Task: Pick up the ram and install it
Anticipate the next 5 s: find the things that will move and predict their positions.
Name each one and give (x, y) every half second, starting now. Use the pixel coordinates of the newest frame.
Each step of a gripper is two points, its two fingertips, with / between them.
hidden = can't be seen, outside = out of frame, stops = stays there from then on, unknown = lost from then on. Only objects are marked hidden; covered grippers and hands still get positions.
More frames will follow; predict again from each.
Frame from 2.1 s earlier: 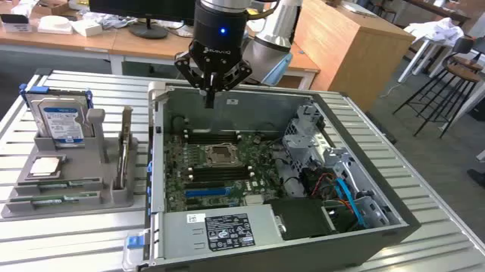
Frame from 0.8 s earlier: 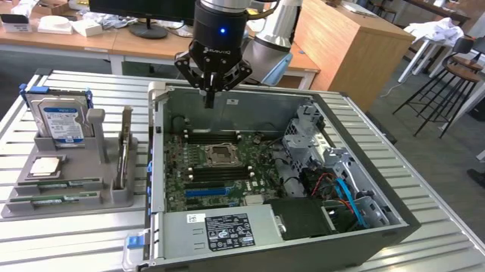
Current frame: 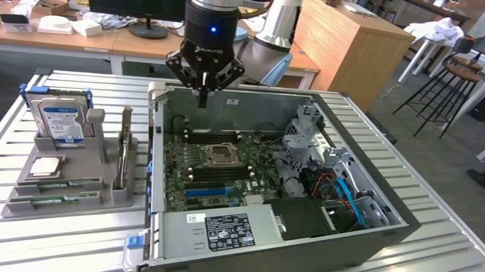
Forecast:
gripper: (202, 105)/(201, 105) (195, 105)/(195, 105) (188, 105)/(188, 105) (180, 105)/(180, 105) (172, 104)/(171, 104) (162, 104)/(162, 104) (152, 103)/(152, 103) (142, 103)/(142, 103) (132, 103)/(132, 103) (122, 102)/(122, 102) (111, 102)/(111, 102)

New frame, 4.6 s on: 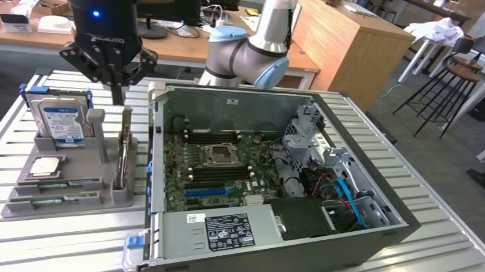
gripper: (119, 102)/(119, 102) (109, 102)/(109, 102) (98, 101)/(98, 101) (88, 101)/(87, 101) (77, 101)/(77, 101) (67, 100)/(66, 100) (57, 100)/(57, 100) (54, 100)/(54, 100) stops

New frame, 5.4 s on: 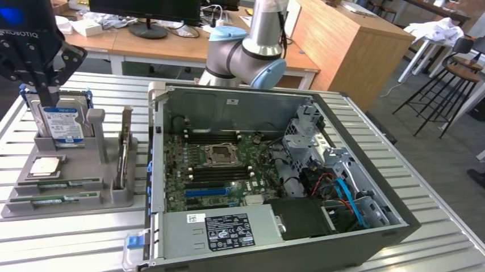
gripper: (52, 104)/(51, 104) (51, 104)/(51, 104) (48, 104)/(47, 104) (41, 104)/(41, 104) stops

